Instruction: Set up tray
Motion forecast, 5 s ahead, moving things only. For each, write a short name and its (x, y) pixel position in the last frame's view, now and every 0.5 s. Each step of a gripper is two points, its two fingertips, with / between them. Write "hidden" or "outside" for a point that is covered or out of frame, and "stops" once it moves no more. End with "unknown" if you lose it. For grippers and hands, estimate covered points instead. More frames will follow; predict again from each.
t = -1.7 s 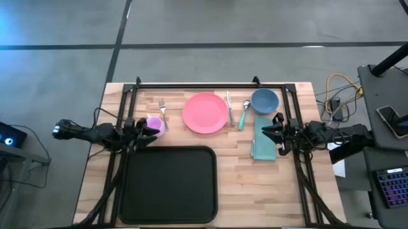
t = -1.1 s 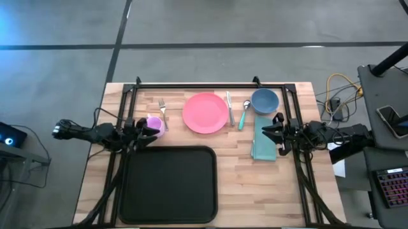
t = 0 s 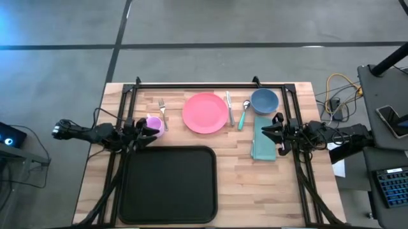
robot's left gripper: (161, 134)/(159, 139) (161, 134)/(159, 139) (161, 134)/(159, 139) (161, 134)/(159, 139) (154, 125)/(151, 129) (144, 109)/(141, 112) (155, 107)/(157, 107) (159, 113)/(164, 116) (152, 110)/(157, 113) (175, 104)/(179, 107) (152, 113)/(155, 117)
robot's right gripper: (262, 131)/(262, 129) (262, 132)/(262, 129) (262, 128)/(261, 126) (263, 122)/(262, 121) (262, 120)/(261, 119) (269, 106)/(269, 107) (267, 106)/(267, 107) (258, 113)/(259, 115) (255, 117)/(256, 118) (246, 121)/(249, 123) (236, 126)/(242, 127)

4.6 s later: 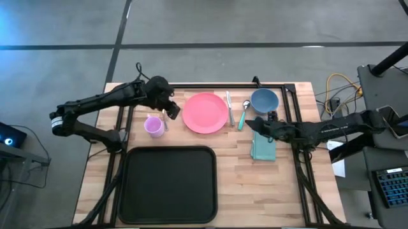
purple cup: (154, 127) (154, 127) (154, 127) (154, 127) (154, 127) (155, 127) (155, 127) (147, 130) (142, 156) (144, 156) (147, 156)
robot's left gripper: (175, 105)/(179, 108) (151, 112)/(154, 117) (154, 117)/(155, 123) (158, 110)/(159, 116) (157, 114)/(156, 119) (156, 114)/(156, 119) (152, 120)/(152, 120) (143, 123)/(143, 123) (138, 148)/(138, 148) (137, 151)/(138, 152) (137, 148)/(138, 152)
robot's right gripper: (244, 121)/(248, 124) (235, 126)/(241, 126) (225, 130)/(231, 127) (224, 134)/(229, 130) (226, 135)/(231, 130) (227, 136)/(233, 131) (227, 136)/(233, 131) (227, 136)/(233, 131) (227, 136)/(232, 131) (223, 139)/(229, 137) (219, 137)/(225, 138)

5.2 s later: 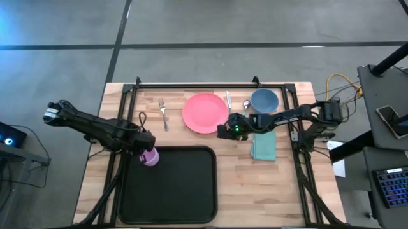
pink plate: (205, 113) (205, 113) (205, 113) (205, 113) (205, 113) (205, 113) (205, 113) (205, 113) (205, 111) (200, 129) (194, 153)
robot's left gripper: (140, 149)/(141, 152) (163, 141)/(164, 144) (168, 144)/(169, 147) (155, 152)/(157, 155) (164, 142)/(165, 145) (176, 124)/(178, 126) (176, 125)/(178, 127) (176, 125)/(178, 127) (173, 125)/(175, 128) (166, 119)/(168, 121) (164, 117)/(166, 119)
robot's right gripper: (217, 137)/(223, 138) (210, 132)/(216, 131) (216, 135)/(223, 134) (217, 135)/(223, 134) (218, 137)/(225, 136) (219, 129)/(225, 132) (218, 122)/(223, 127) (222, 122)/(224, 124) (223, 120)/(223, 120) (223, 119)/(223, 119) (218, 138)/(218, 138)

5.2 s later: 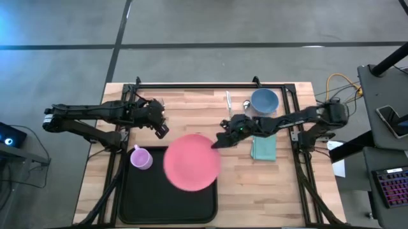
pink plate: (192, 162) (175, 180) (168, 189) stops
robot's left gripper: (163, 116)/(165, 119) (163, 116)/(165, 119) (163, 117)/(165, 120) (162, 117)/(164, 120) (161, 116)/(163, 118) (162, 116)/(165, 117) (158, 110)/(165, 109) (161, 113)/(168, 112) (161, 113)/(166, 113) (162, 111)/(167, 111) (163, 107)/(168, 107)
robot's right gripper: (211, 148)/(211, 148) (189, 163)/(189, 163) (180, 172)/(180, 172) (181, 170)/(183, 169) (191, 143)/(195, 140) (222, 123)/(228, 121) (227, 124)/(232, 121) (232, 126)/(237, 122) (235, 127)/(240, 124) (248, 134)/(254, 131) (263, 133)/(269, 133)

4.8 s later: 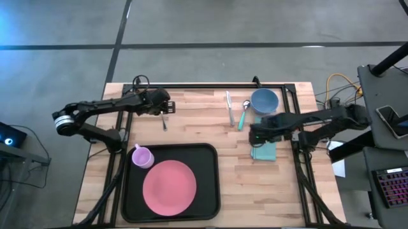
blue bowl: (265, 101) (265, 101) (265, 101) (265, 102) (254, 105) (222, 134) (199, 151) (191, 163) (190, 165) (189, 166) (189, 162)
robot's left gripper: (162, 109)/(167, 109) (166, 104)/(171, 105) (168, 106)/(172, 106) (167, 107)/(171, 107) (167, 107)/(171, 108) (174, 117)/(177, 119) (169, 127)/(167, 133) (169, 153)/(166, 159) (177, 166)/(173, 172) (175, 170)/(174, 170) (174, 172)/(174, 172)
robot's right gripper: (262, 140)/(268, 139) (262, 118)/(267, 116) (257, 114)/(261, 111) (255, 116)/(258, 114) (248, 116)/(248, 116) (225, 151)/(225, 151) (211, 165)/(211, 165) (203, 176)/(203, 176) (201, 178)/(201, 178) (200, 179)/(200, 179) (197, 183)/(195, 180)

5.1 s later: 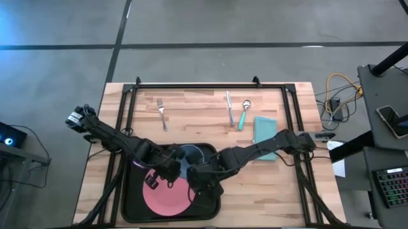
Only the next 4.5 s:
blue bowl: (189, 162) (176, 168) (166, 175) (166, 186) stops
robot's left gripper: (174, 171)/(174, 171) (168, 176)/(168, 176) (160, 194)/(160, 194) (159, 204)/(159, 204) (160, 203)/(159, 206) (157, 191)/(156, 196) (145, 113)/(149, 114) (154, 115)/(157, 115) (163, 113)/(166, 113) (160, 117)/(163, 117)
robot's right gripper: (198, 184)/(195, 178) (204, 181)/(200, 168) (213, 173)/(213, 159) (213, 173)/(214, 160) (213, 173)/(214, 160) (219, 167)/(223, 155) (218, 144)/(224, 135) (223, 141)/(232, 134) (232, 141)/(241, 135) (232, 141)/(242, 135)

